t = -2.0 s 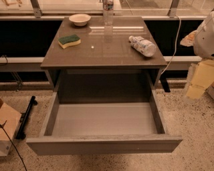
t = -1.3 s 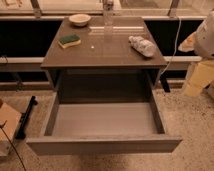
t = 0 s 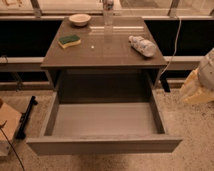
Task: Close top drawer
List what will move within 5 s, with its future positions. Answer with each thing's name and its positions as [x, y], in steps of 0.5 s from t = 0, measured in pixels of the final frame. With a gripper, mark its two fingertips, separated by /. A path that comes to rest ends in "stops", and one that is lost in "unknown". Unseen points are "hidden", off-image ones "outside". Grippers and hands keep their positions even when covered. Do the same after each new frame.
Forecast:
grey top drawer: [104, 110] [104, 110] [104, 110] [104, 110] [104, 110] [104, 110] [104, 110] [104, 110] [104, 110] [104, 106] [104, 105]
robot gripper with yellow fingers: [180, 94]/[181, 99] [178, 96]/[179, 101] [173, 100]/[175, 105] [165, 109]/[167, 113] [163, 115]/[164, 120] [163, 124]/[164, 128] [162, 136]/[163, 140] [160, 143]/[161, 147] [158, 148]/[159, 151] [155, 144]/[156, 148] [154, 143]/[155, 146]

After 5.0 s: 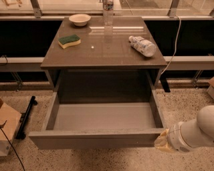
grey top drawer: [104, 105] [104, 101] [104, 100] [104, 96] [104, 94] [104, 88] [104, 87] [104, 85] [104, 81] [104, 78] [104, 76]
robot gripper with yellow fingers: [154, 143]/[155, 146] [152, 139]/[153, 143] [151, 136]/[152, 140] [150, 129]/[150, 132] [149, 125]/[149, 128] [147, 119]/[147, 122] [146, 117]/[146, 120] [135, 111]/[135, 114] [129, 106]/[129, 109] [126, 103]/[126, 106] [125, 99]/[124, 108]

